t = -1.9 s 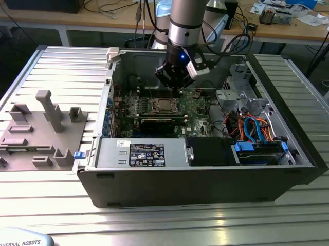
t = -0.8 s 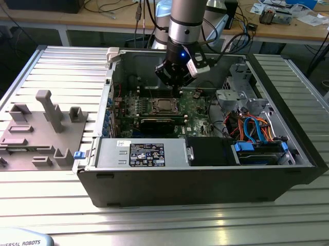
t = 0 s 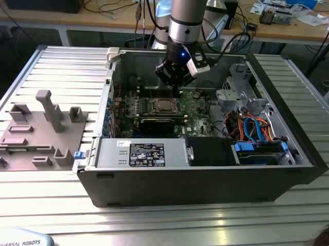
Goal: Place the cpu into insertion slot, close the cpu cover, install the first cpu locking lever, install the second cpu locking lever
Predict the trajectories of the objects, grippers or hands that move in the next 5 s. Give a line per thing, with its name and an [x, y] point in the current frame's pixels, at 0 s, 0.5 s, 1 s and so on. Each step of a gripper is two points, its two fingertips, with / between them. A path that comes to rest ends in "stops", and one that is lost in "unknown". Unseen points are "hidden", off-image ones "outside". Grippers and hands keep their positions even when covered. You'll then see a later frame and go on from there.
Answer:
gripper: [174, 95]/[174, 95] [172, 95]/[172, 95] [170, 95]/[170, 95] [168, 95]/[168, 95] [166, 95]/[166, 95] [164, 95]/[163, 95] [163, 95]/[163, 95] stops

